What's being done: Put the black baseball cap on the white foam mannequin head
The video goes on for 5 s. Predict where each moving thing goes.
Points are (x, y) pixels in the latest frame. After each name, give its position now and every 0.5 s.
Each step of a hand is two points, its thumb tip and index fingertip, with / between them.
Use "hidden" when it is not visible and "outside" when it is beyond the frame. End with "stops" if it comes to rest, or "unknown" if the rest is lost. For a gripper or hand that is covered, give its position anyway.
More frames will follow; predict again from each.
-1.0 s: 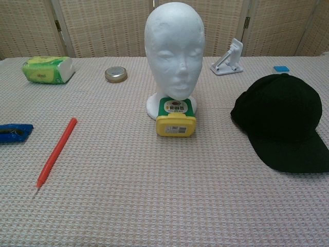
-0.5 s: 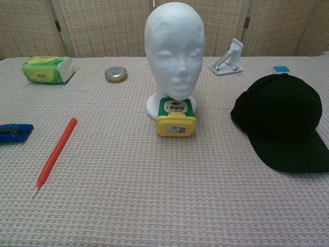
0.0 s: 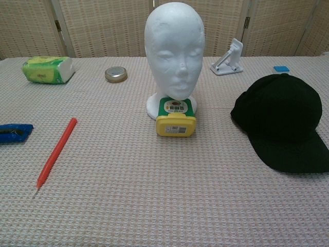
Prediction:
black baseball cap: (283, 122) (283, 122) (283, 122) (281, 121) (277, 118) (279, 105) (289, 77) (297, 34) (282, 2) (232, 0) (199, 0)
right robot hand: outside outside (326, 178)/(322, 136) (311, 170)/(313, 127) (307, 161)/(309, 132) (309, 155)/(306, 143) outside outside outside outside outside

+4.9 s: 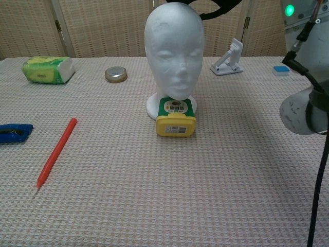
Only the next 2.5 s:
black baseball cap: (206, 0) (174, 0) (175, 0) (175, 12) (176, 28) (176, 31)
right robot hand: outside outside (203, 0)/(198, 0) (202, 14)/(195, 1) (204, 49)/(193, 0) (238, 74)/(238, 0)

